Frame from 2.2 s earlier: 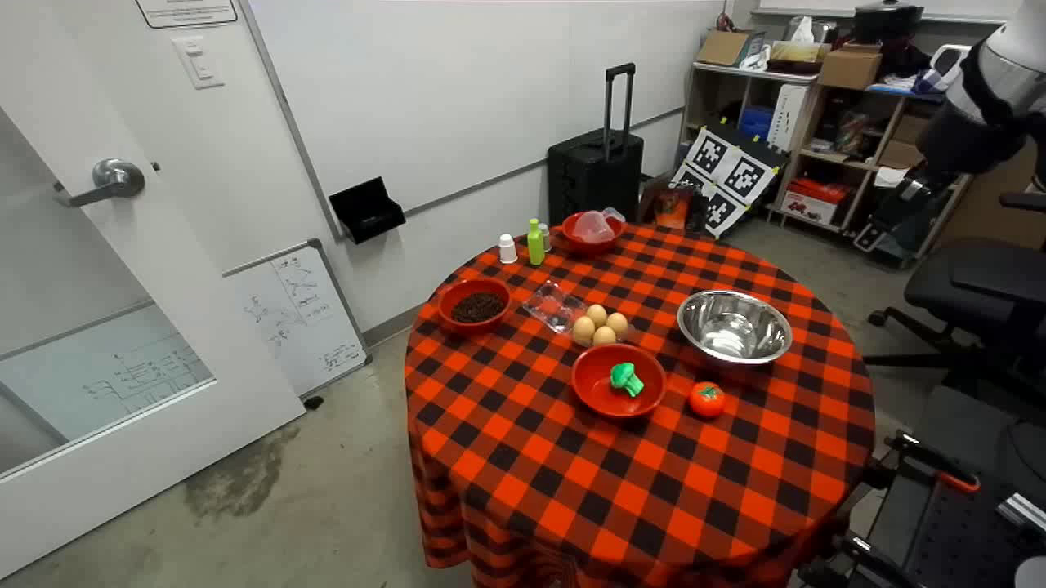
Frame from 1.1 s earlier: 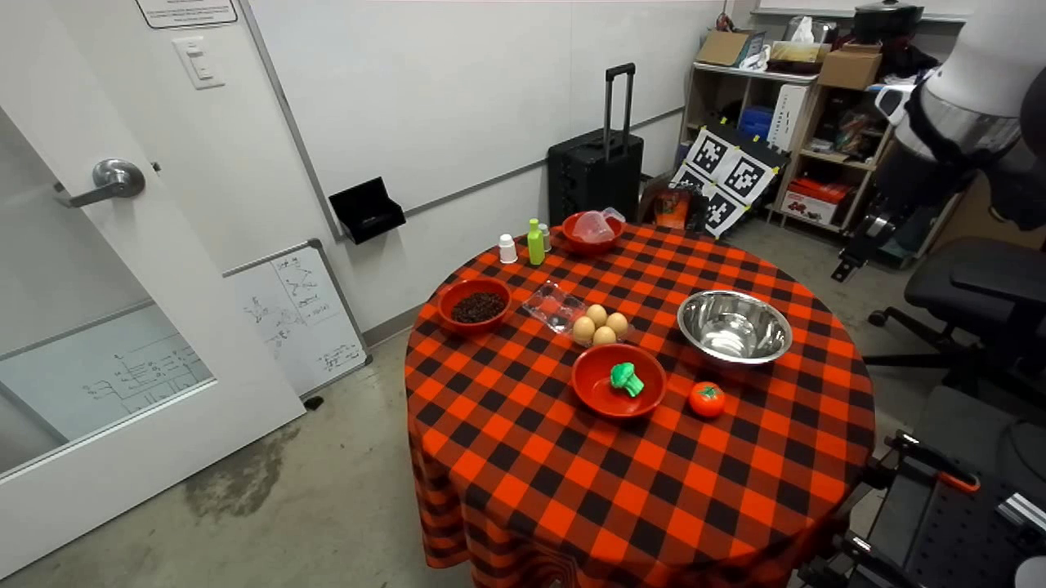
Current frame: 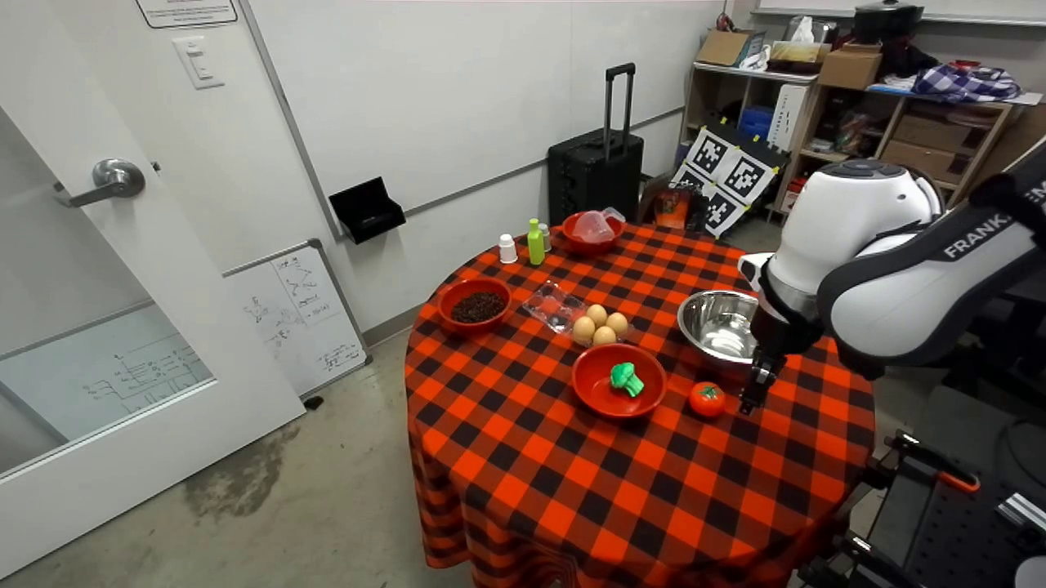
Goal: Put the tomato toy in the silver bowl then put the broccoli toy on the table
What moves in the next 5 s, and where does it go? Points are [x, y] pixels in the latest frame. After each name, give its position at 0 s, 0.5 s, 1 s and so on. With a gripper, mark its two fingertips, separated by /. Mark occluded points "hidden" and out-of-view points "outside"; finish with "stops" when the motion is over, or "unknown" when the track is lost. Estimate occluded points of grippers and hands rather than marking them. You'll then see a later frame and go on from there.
red tomato toy: [706, 399] [706, 399] [706, 399] [706, 398] [707, 395] [712, 382] [720, 356] [729, 330] [742, 308] [744, 307] [740, 319]
gripper: [758, 372]/[743, 409] [734, 383]/[719, 420] [724, 376]/[709, 413] [713, 375]/[698, 410] [707, 384]/[697, 408] [706, 383]/[696, 407] [704, 367]/[693, 391] [723, 324]/[710, 346] [745, 294]/[728, 313] [749, 305]/[730, 322] [751, 310]/[731, 325]

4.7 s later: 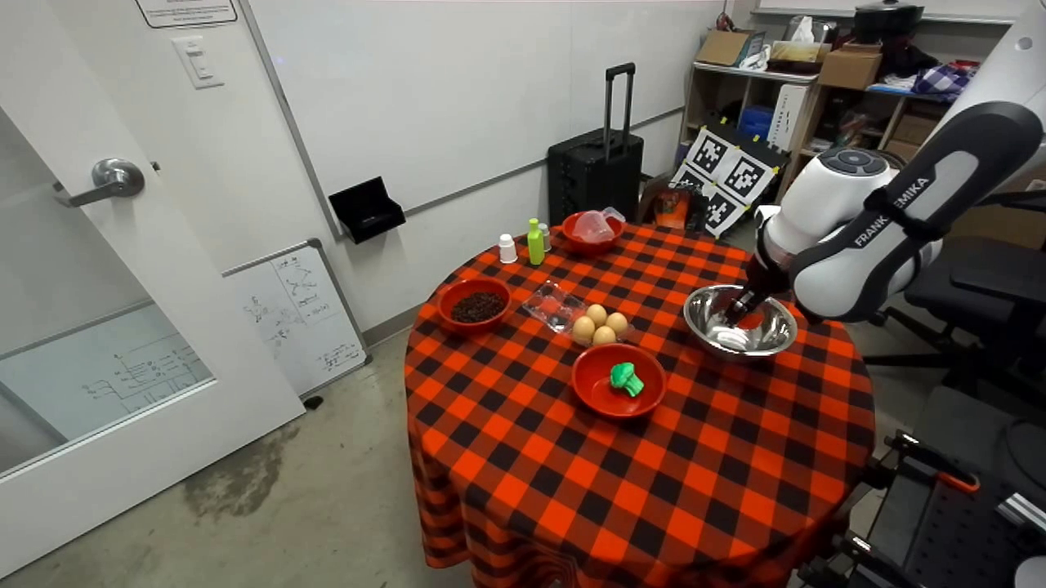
red tomato toy: [744, 309] [738, 324] [731, 332] stops
gripper: [749, 308]/[731, 324] [747, 316]/[726, 330] [740, 324]/[715, 339] [751, 321]/[718, 339] [749, 307]/[715, 324] [751, 281]/[717, 300] [737, 271]/[705, 295] [696, 295]/[670, 327] [679, 322]/[656, 360] [669, 346]/[651, 389] [656, 349]/[641, 392]

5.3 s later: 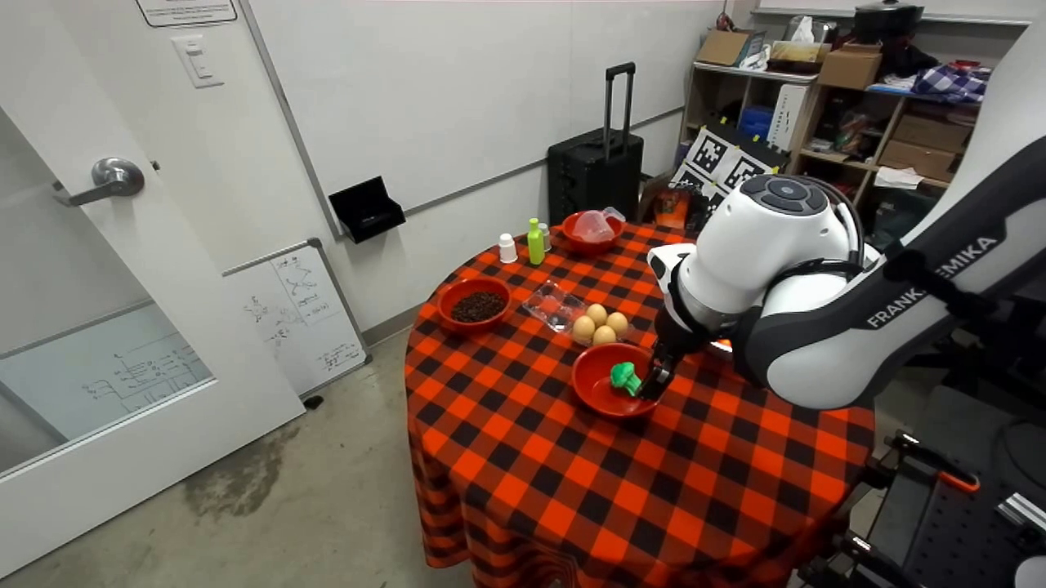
gripper: [656, 350]/[641, 393] [657, 350]/[642, 393] [647, 345]/[631, 387] [624, 341]/[608, 383] [624, 331]/[606, 369] [628, 335]/[607, 371] [633, 340]/[610, 375] [632, 344]/[608, 378] [635, 355]/[610, 389] stops

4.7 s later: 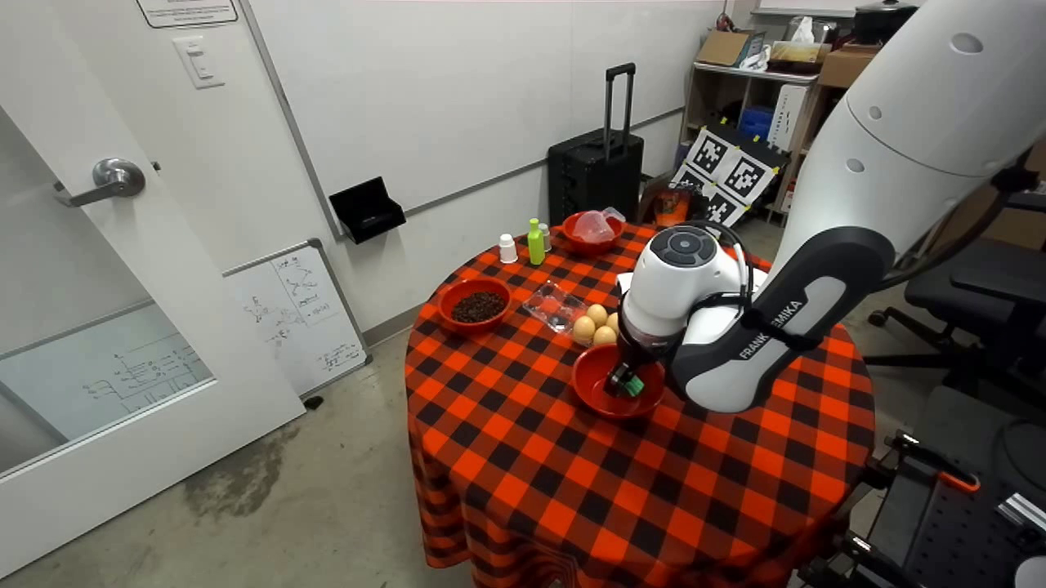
green broccoli toy: [626, 379] [626, 379] [622, 376] [617, 373] [615, 369] [628, 364] [646, 362] [693, 389] [715, 402] [715, 412] [705, 422]
gripper: [636, 362]/[614, 391] [638, 364]/[617, 393] [637, 370]/[620, 395] [630, 376]/[622, 387] [625, 370]/[617, 381] [626, 360]/[618, 372] [662, 366]/[652, 377] [707, 391]/[696, 403] [731, 410]/[719, 421] [736, 424]/[724, 434] [723, 422]/[699, 437]

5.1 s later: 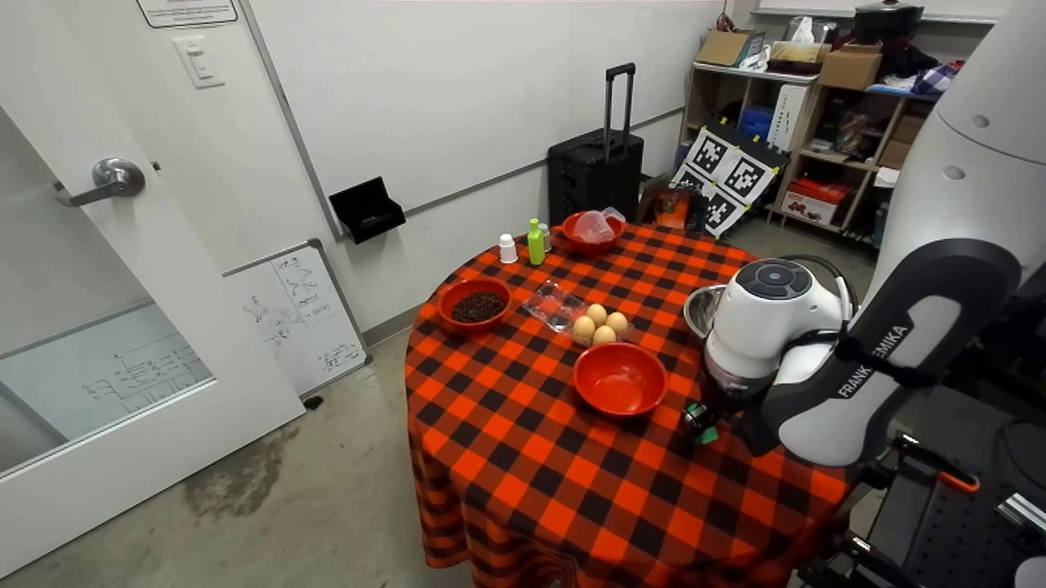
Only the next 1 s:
gripper: [723, 419]/[694, 437] [723, 411]/[684, 435] [712, 389]/[674, 416]

